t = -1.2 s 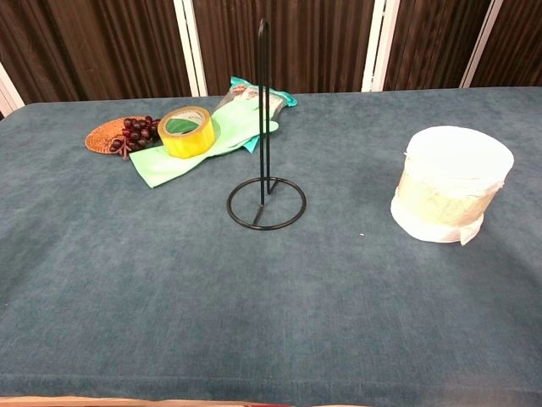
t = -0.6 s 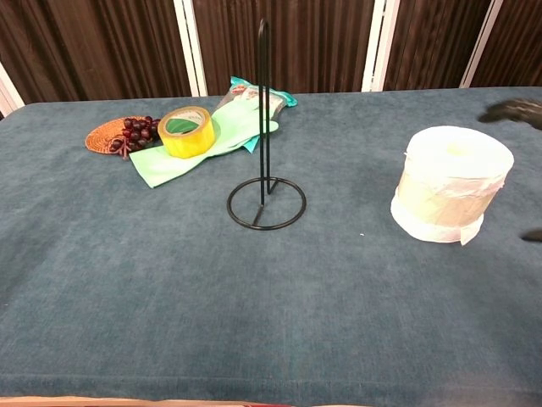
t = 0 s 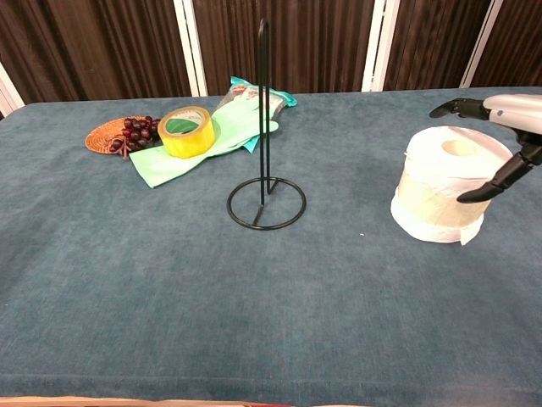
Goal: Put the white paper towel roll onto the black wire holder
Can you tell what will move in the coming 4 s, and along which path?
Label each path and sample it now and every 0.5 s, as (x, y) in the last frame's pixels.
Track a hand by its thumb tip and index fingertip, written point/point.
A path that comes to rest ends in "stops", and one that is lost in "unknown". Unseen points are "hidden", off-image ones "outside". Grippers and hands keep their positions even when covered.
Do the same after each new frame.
white paper towel roll: (450, 183) (446, 185) (431, 121) (402, 45) (336, 0) (285, 2) (282, 25) (278, 95) (274, 176)
robot hand: (458, 199)/(430, 115) (443, 206)/(419, 131) (432, 135)/(411, 67) (420, 64)/(396, 0) outside outside (264, 24)/(267, 0) (296, 28)/(300, 0) (335, 34)/(342, 0)

